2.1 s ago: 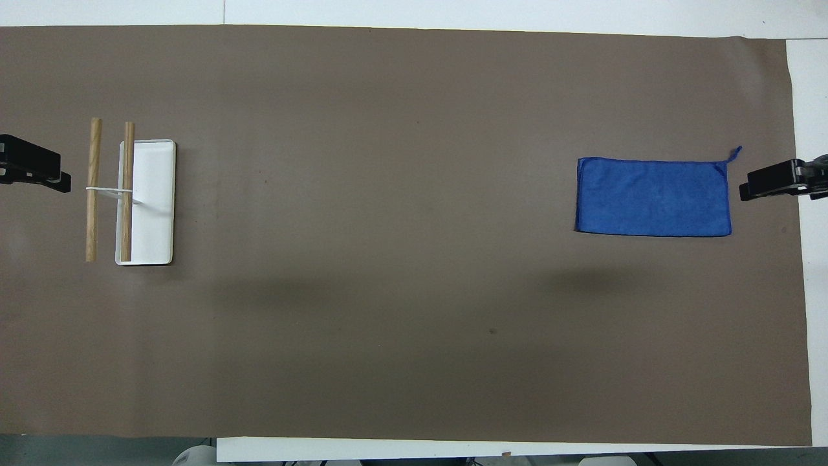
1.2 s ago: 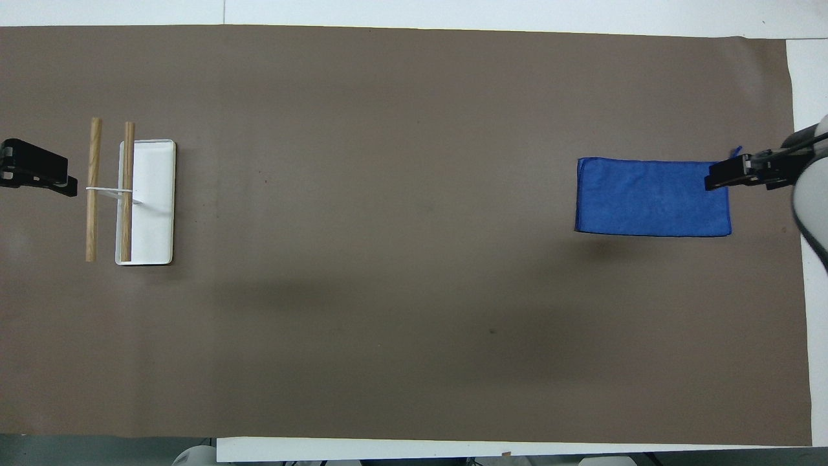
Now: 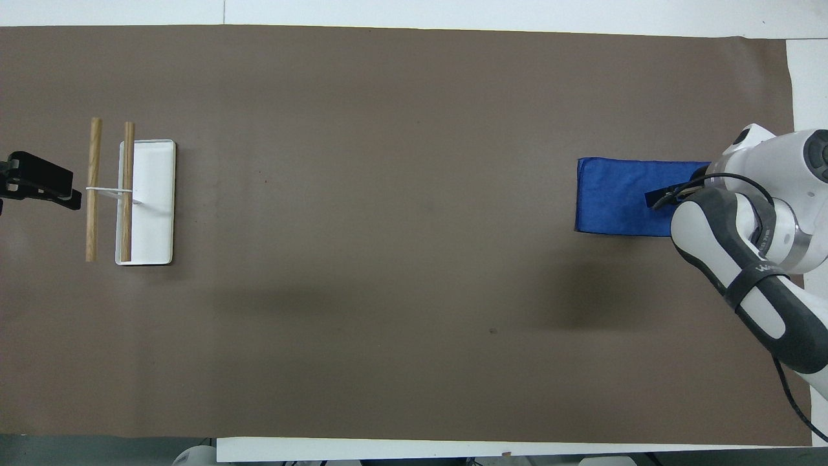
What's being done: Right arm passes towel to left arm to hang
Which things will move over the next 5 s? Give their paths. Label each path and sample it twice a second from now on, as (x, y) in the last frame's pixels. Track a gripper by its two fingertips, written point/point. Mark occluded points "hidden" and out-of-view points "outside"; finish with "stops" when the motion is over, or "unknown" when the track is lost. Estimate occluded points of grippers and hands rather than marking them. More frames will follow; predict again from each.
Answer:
blue towel: (653, 197) (653, 197) (652, 198) (617, 208) (484, 226) (351, 225) (252, 234) stops
robot's left gripper: (71, 201)/outside (72, 201)/outside (72, 200)/outside (90, 178)/(25, 213) (120, 155)/(101, 220) (149, 166)/(152, 228) (195, 180)/(200, 239) (213, 186)/(219, 244) (222, 189)/(228, 226) (226, 205)/(226, 206) (225, 204)/(226, 205)
robot's right gripper: (690, 192)/(647, 200) (679, 197)/(646, 203) (664, 198)/(660, 199) (637, 208)/(634, 207) (496, 215)/(494, 214) (362, 201)/(361, 198) (275, 213)/(274, 209) (273, 210)/(272, 207) (271, 209)/(270, 205) stops

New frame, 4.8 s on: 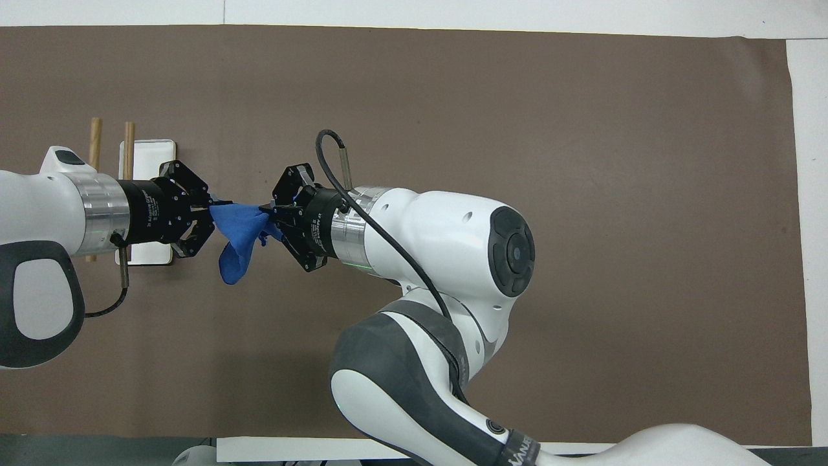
blue towel: (241, 234) (254, 235) (250, 223) (201, 204) (154, 185) (135, 170) (116, 160) (101, 155) (109, 163) (110, 174) (109, 178)
robot's left gripper: (226, 204)/(226, 206) (225, 201)/(225, 203) (219, 189)/(219, 190) (159, 175)/(159, 177) (91, 160)/(91, 161) (71, 140)/(72, 142) (41, 129)/(41, 131) (15, 124)/(16, 125) (27, 157)/(27, 158) (32, 180)/(31, 181) (19, 185)/(19, 187)
robot's right gripper: (267, 212)/(266, 209) (272, 225)/(263, 194) (401, 214)/(356, 180) (636, 183)/(578, 180) (796, 193)/(731, 192) (794, 198)/(729, 194) (794, 197)/(728, 193) (801, 195)/(735, 190) (815, 195)/(746, 192) stops

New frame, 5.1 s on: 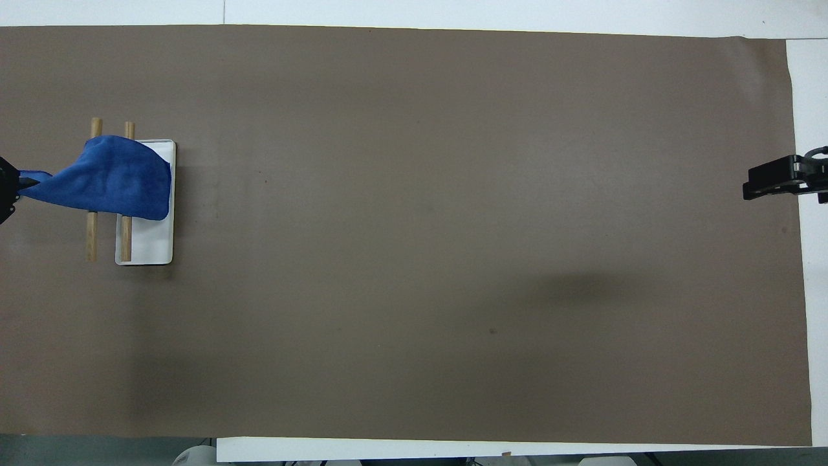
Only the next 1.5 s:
robot's left gripper: (28, 182)/(28, 185) (18, 158)/(14, 189) outside (14, 160)/outside

